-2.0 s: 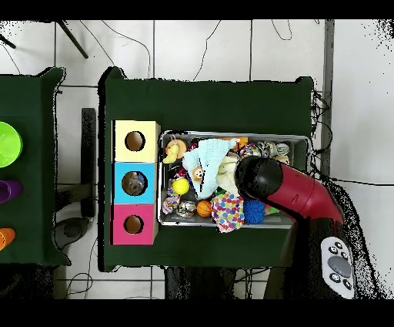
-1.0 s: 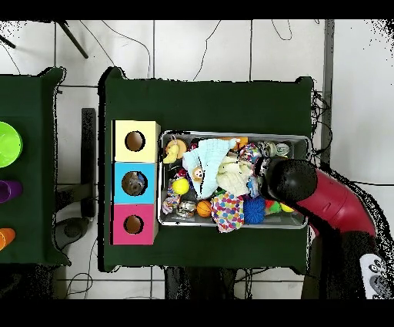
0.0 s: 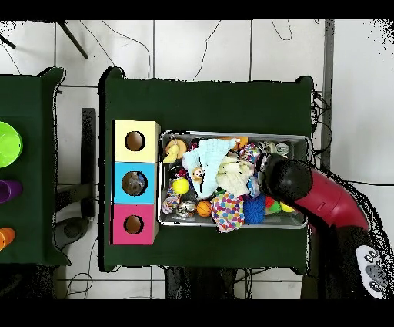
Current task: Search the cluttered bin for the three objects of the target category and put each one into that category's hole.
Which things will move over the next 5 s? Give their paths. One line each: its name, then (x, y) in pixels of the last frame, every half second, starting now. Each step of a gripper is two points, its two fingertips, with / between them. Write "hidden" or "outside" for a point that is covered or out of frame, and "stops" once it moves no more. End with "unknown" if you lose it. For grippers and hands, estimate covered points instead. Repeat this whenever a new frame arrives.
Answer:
gripper: (273, 162)/(273, 162) (273, 167)/(273, 167) (274, 170)/(274, 170) (276, 172)/(277, 172) (272, 171)/(281, 173) (277, 172)/(277, 172) (279, 179)/(279, 179) (278, 186)/(278, 186) (272, 193)/(273, 194) (266, 192)/(276, 200) (265, 194)/(275, 202)

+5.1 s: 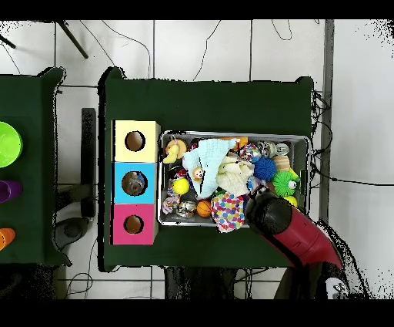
blue and purple printed packet: (256, 186) (256, 186) (256, 186) (256, 186) (256, 186) (256, 186) (256, 186) (255, 185) (251, 181) (247, 178) (246, 177)
gripper: (266, 193)/(276, 202) (271, 193)/(281, 201) (275, 191)/(284, 200) (273, 193)/(282, 202) (272, 193)/(281, 201) (276, 191)/(284, 200) (273, 190)/(282, 199) (271, 189)/(279, 198) (265, 186)/(273, 195) (262, 183)/(270, 192) (262, 183)/(271, 192)

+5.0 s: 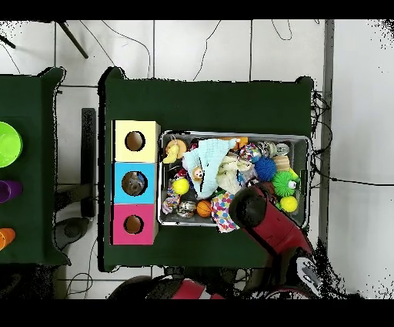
gripper: (262, 183)/(271, 192) (264, 186)/(272, 195) (263, 183)/(271, 192) (263, 182)/(272, 191) (264, 181)/(273, 190) (266, 176)/(274, 186) (266, 173)/(275, 183) (263, 170)/(272, 180) (259, 171)/(268, 180) (257, 170)/(265, 179) (255, 169)/(263, 178)

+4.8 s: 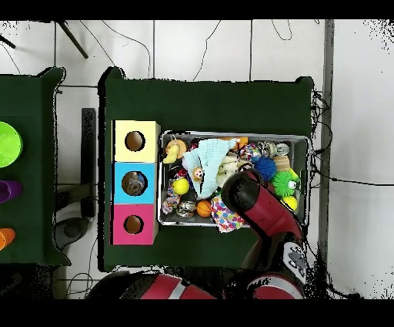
gripper: (255, 170)/(263, 179) (255, 169)/(262, 178) (253, 168)/(261, 177) (251, 169)/(256, 174) (251, 169)/(256, 175) (249, 171)/(255, 176) (249, 172)/(254, 178) (252, 170)/(258, 176) (252, 169)/(258, 175) (252, 165)/(259, 170) (252, 154)/(259, 159)

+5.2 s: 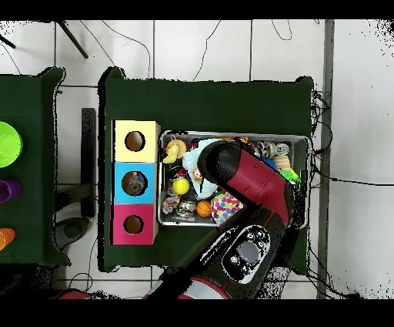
gripper: (252, 149)/(259, 155) (245, 137)/(252, 143) (234, 134)/(240, 140) (229, 135)/(235, 142) (226, 138)/(232, 145) (216, 139)/(222, 146) (208, 142)/(214, 149) (207, 143)/(212, 150) (202, 146)/(207, 153) (191, 152)/(196, 160) (186, 156)/(190, 164)

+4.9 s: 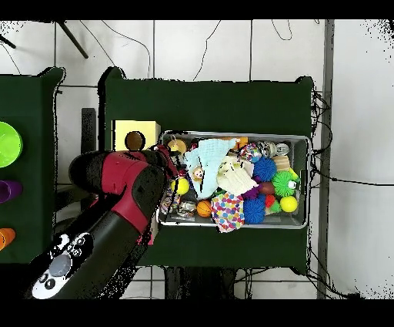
blue and purple printed packet: (176, 162) (177, 162) (175, 162) (165, 163) (159, 164) (154, 165) (152, 167) (153, 171) (155, 176) (157, 181) (159, 184)
gripper: (186, 156)/(190, 164) (186, 157)/(190, 165) (185, 157)/(189, 165) (177, 158)/(181, 166) (170, 159)/(174, 167) (166, 160)/(170, 168) (162, 161)/(166, 169) (164, 166)/(168, 173) (166, 172)/(170, 180) (168, 176)/(172, 184) (169, 179)/(173, 187)

